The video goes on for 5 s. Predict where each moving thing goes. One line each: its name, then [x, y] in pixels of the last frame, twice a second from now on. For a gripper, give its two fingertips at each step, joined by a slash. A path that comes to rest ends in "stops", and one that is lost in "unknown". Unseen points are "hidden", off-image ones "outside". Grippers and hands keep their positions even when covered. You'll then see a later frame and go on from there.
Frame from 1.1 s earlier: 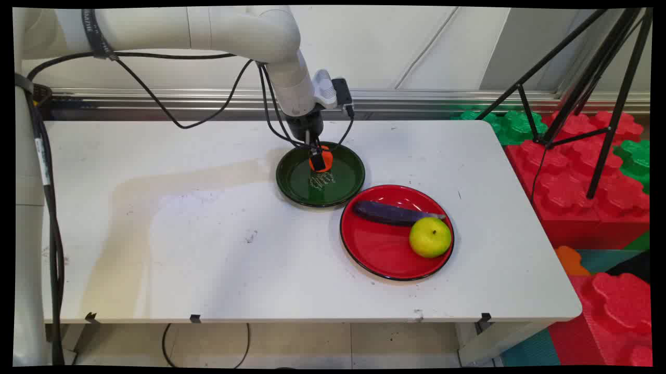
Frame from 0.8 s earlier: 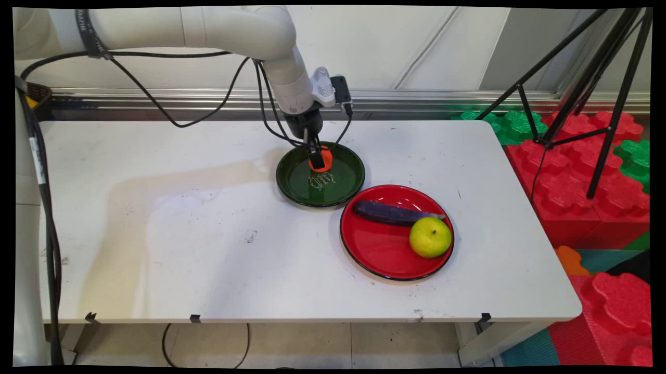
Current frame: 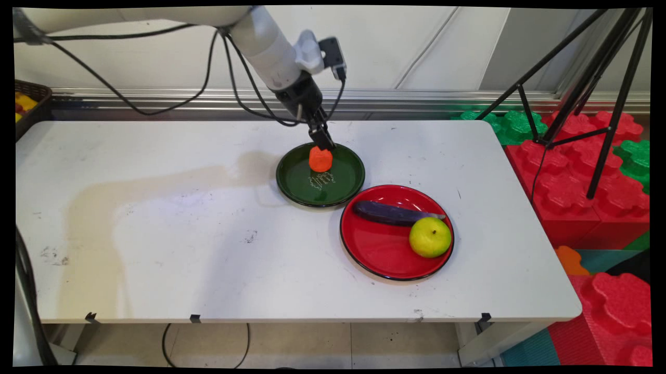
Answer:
purple eggplant: [395, 214] [395, 214] [395, 214] [395, 214] [395, 214] [395, 214] [395, 214] [395, 214] [394, 207] [391, 195] [375, 175]
robot gripper: [326, 150]/[332, 145] [333, 140]/[343, 137] [347, 146]/[357, 143] [369, 168]/[378, 165] [381, 194]/[386, 184] [389, 217]/[389, 199] [391, 229]/[391, 208] [391, 226]/[391, 211] [387, 217]/[389, 204] [382, 206]/[384, 192] [360, 186]/[364, 172]

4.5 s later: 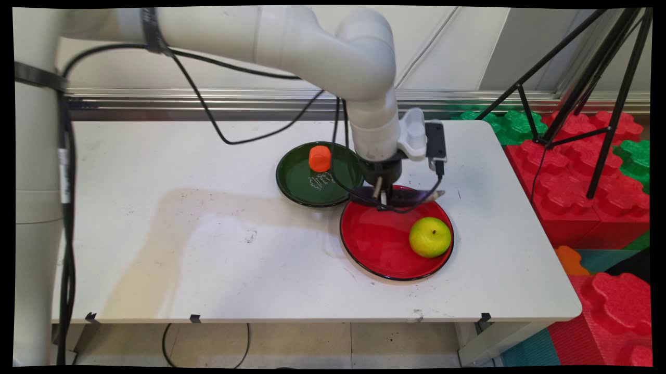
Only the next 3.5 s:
purple eggplant: [392, 196] [376, 177] [359, 157] [344, 142] [334, 147] [325, 151] [317, 168] [313, 177]
robot gripper: [383, 208]/[385, 193] [361, 187]/[365, 173] [339, 166]/[346, 153] [320, 150]/[328, 138] [313, 155]/[321, 142] [306, 159]/[314, 146] [300, 175]/[306, 162] [296, 182]/[302, 170]

